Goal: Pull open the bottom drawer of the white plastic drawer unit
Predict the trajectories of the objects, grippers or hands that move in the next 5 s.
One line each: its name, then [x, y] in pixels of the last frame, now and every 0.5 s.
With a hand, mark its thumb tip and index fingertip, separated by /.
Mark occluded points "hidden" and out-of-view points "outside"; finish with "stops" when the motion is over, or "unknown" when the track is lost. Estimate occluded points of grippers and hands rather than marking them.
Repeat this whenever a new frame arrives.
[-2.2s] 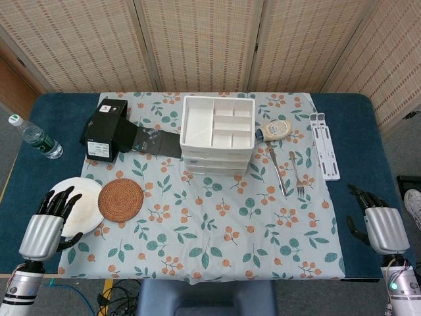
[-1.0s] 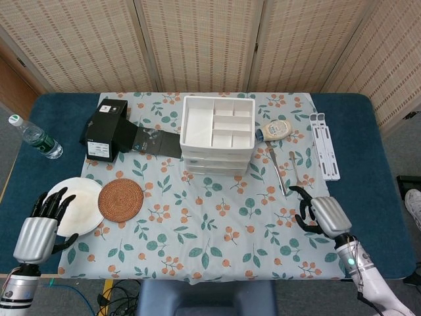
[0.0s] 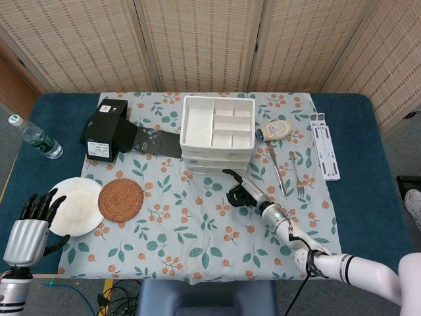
right robot hand: [228, 194]/[222, 171] [215, 190]/[209, 167] [211, 188]/[206, 165] [210, 188]/[205, 165] [210, 190]/[204, 168] [212, 195]/[204, 174] [219, 199]/[210, 177] [237, 194]/[227, 169] [244, 191]/[236, 167] [243, 190]/[235, 166] [242, 189]/[233, 169]

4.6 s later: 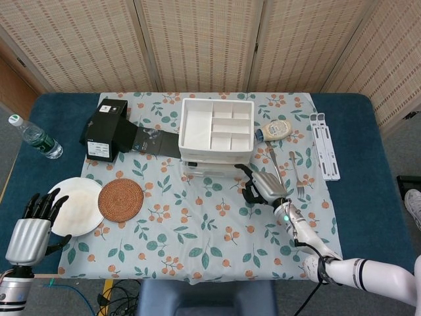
clear plastic bottom drawer: [215, 163] [214, 164] [213, 169] [213, 174] [213, 180] stops
small white block: hidden hidden [239, 171] [239, 174] [240, 179] stops
left robot hand: [70, 235]/[68, 196] [70, 236]/[68, 196] [70, 236]/[68, 197] [71, 236]/[69, 197] [71, 236]/[70, 197] [72, 236]/[71, 197] [72, 237]/[70, 198] [68, 238]/[66, 199] [66, 239]/[62, 201] stops
right robot hand: [243, 190]/[234, 166] [241, 189]/[233, 170] [242, 195]/[232, 178] [242, 203]/[231, 188] [244, 211]/[232, 195] [247, 211]/[235, 193] [248, 201]/[233, 183] [251, 186]/[234, 173] [251, 186]/[238, 174] stops

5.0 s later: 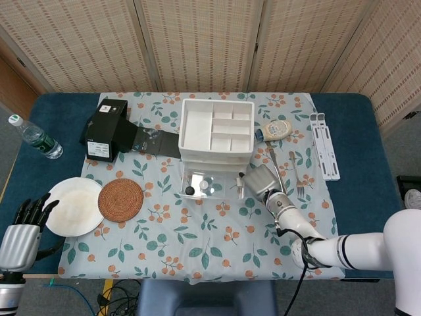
small white block: [239, 182] hidden [225, 196] [224, 196] [223, 197] [220, 197] [218, 197] [215, 196] [212, 194] stops
right robot hand: [249, 186]/[240, 175] [239, 199]/[226, 184] [239, 202]/[225, 186] [240, 205]/[227, 192] [238, 206]/[226, 194] [235, 204]/[223, 193] [234, 205]/[222, 195] [233, 203]/[221, 194] [229, 196]/[217, 186] [224, 187]/[210, 176] [217, 184]/[200, 170]

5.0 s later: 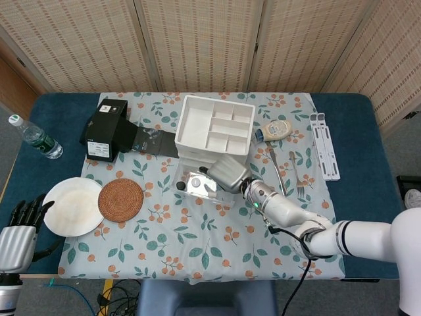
right robot hand: [217, 184]/[200, 170] [214, 184]/[195, 169] [211, 185]/[191, 169] [210, 188]/[191, 174] [209, 190]/[194, 179] [209, 192]/[194, 182] [209, 194]/[194, 185] [209, 195]/[194, 187] [210, 196]/[197, 189] stops

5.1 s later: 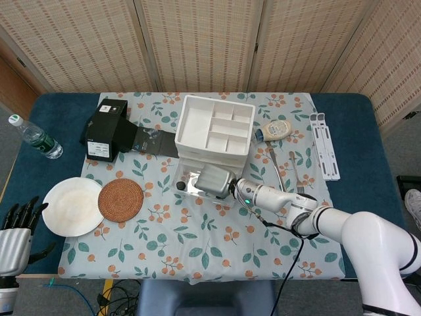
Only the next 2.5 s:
small white block: [210, 194] [210, 192] hidden hidden [234, 223] [241, 231]
left robot hand: [55, 243]/[48, 203] [58, 242]/[53, 201] [61, 241]/[56, 202] [63, 240]/[58, 202] stops
right robot hand: [212, 195]/[199, 188] [216, 195]/[197, 184] [236, 216]/[218, 205] [237, 224]/[222, 215] [239, 223]/[222, 214] [265, 218]/[247, 206]

